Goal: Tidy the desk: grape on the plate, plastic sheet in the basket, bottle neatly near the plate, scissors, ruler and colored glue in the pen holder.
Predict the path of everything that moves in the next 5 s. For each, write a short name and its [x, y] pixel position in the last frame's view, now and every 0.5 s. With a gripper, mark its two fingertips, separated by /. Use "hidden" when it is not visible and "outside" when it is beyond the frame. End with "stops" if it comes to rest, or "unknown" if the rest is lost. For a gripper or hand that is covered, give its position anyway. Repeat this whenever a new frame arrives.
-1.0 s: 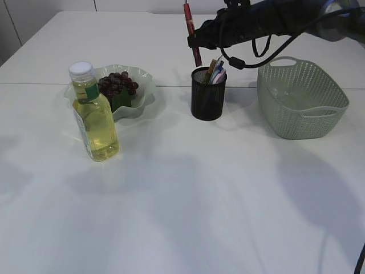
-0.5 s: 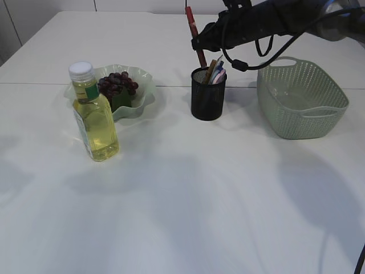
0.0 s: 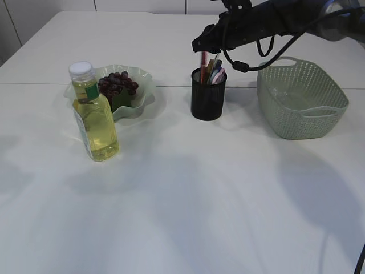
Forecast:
red glue pen: [202, 79] [201, 84] stops
robot's right gripper: [195, 46]/[201, 44] [200, 46]/[207, 45] [254, 16]/[266, 16] outside outside outside outside stops

